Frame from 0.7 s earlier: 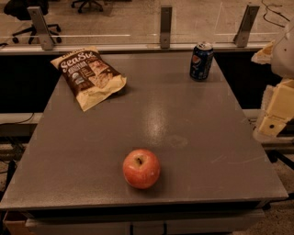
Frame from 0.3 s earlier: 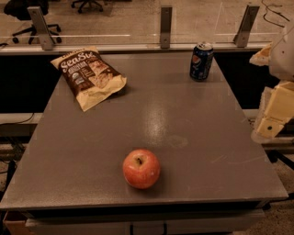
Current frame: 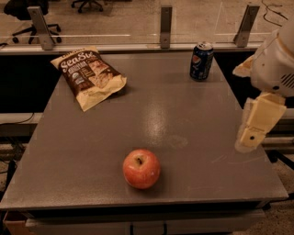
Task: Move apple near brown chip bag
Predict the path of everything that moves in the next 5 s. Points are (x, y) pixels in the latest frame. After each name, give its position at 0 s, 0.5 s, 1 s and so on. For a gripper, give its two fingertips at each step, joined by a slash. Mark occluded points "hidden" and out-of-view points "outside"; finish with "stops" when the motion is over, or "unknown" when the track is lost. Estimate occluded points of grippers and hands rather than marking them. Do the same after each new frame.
red apple: (142, 168) (142, 168) (142, 168) (142, 168) (141, 168) (140, 170) (138, 174) (150, 160) (166, 137) (170, 119) (158, 109)
robot gripper: (242, 148)/(234, 73) (208, 164)/(200, 90) (184, 180)/(178, 106) (167, 194)/(165, 118) (152, 197)/(152, 128) (138, 196)/(139, 139) (127, 192)/(129, 154) (139, 177)/(141, 141) (155, 153)/(157, 118) (159, 135)/(162, 101) (147, 124)/(150, 91)

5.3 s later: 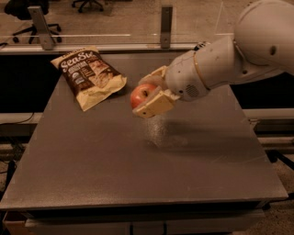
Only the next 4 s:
red apple: (145, 98) (130, 92) (122, 91) (119, 92) (117, 93) stops
robot gripper: (136, 112)/(140, 83) (120, 103)/(125, 77) (112, 100)/(118, 77) (109, 100)/(115, 78) (107, 105)/(115, 77) (109, 111)/(121, 73) (117, 111)/(134, 66) (131, 108)/(151, 60) (152, 107)/(175, 54)

